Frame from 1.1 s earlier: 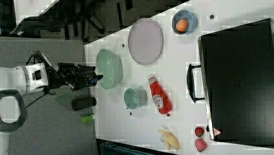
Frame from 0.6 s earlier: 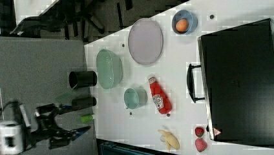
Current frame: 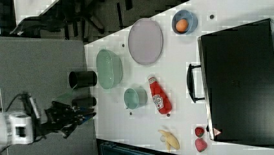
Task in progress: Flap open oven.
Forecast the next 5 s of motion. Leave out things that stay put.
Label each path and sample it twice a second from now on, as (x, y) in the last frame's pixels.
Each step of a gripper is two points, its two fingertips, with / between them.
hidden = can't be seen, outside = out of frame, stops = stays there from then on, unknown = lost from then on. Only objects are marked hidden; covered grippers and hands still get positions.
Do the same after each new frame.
oven door with black handle: (199, 83) (199, 83) (199, 83) (199, 83) (199, 83) (199, 83) (199, 83) (198, 83) (196, 83) (193, 82) (193, 81)
robot gripper: (96, 114)/(94, 110) (111, 106)/(109, 102) (128, 98)/(125, 95) (158, 96)/(156, 94) (176, 93)/(173, 92) (191, 90)/(188, 90) (201, 87)/(198, 89) (200, 86)/(197, 87) (192, 85)/(190, 85) (183, 83)/(181, 83) (184, 84)/(181, 84)

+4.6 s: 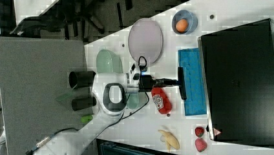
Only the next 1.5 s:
robot gripper: (182, 83)/(180, 83) (184, 85)/(182, 85) (185, 86)/(182, 86) (175, 81)/(172, 81)

